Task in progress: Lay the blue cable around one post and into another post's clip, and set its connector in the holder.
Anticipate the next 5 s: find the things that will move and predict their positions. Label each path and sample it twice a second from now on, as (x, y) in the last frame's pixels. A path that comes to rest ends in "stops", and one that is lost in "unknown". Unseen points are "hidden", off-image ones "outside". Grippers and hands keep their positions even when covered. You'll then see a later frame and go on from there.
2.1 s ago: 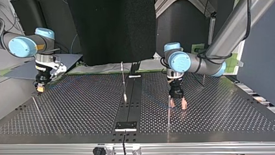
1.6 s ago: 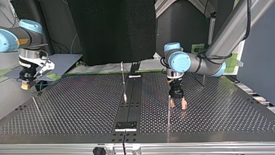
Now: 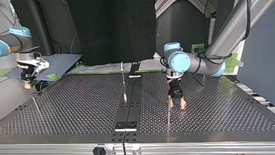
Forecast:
dark cable connector: (30, 84) (33, 88) (34, 89) (36, 89) (36, 89) (34, 90) stops
robot's right gripper: (31, 84) (33, 88) (35, 89) (39, 89) (36, 89) (34, 90) (35, 90) stops

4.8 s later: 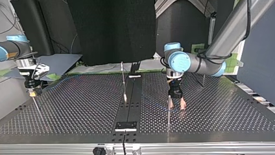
robot's left gripper: (176, 102) (176, 102) (176, 102) (176, 101) (173, 98) (168, 92) (175, 82) (185, 79) (181, 82) (176, 75) (169, 75)

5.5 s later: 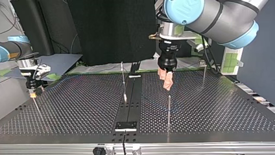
robot's left gripper: (165, 76) (165, 76) (170, 75) (178, 75) (178, 75) (178, 75) (178, 75) (172, 71) (162, 64) (155, 55) (154, 45)

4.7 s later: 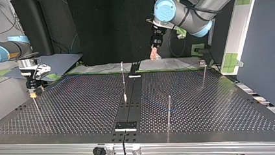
robot's left gripper: (154, 50) (155, 42) (159, 34) (159, 34) (157, 40) (157, 44) (159, 47) (159, 49) (160, 51) stops
robot's right gripper: (37, 92) (37, 92) (37, 92) (37, 92) (38, 92) (38, 92) (38, 92) (38, 92) (39, 92) (40, 92) (43, 92)

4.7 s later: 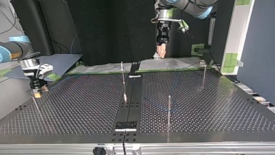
robot's right gripper: (41, 92) (45, 92) (49, 90) (51, 87) (50, 88) (50, 85) (57, 81) (73, 74) (87, 71) (98, 70) (108, 62)

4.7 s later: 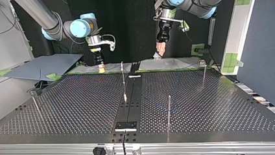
robot's left gripper: (161, 48) (165, 47) (166, 44) (167, 44) stops
robot's right gripper: (102, 68) (112, 59) (124, 51) (136, 43) (129, 43) (127, 46) stops

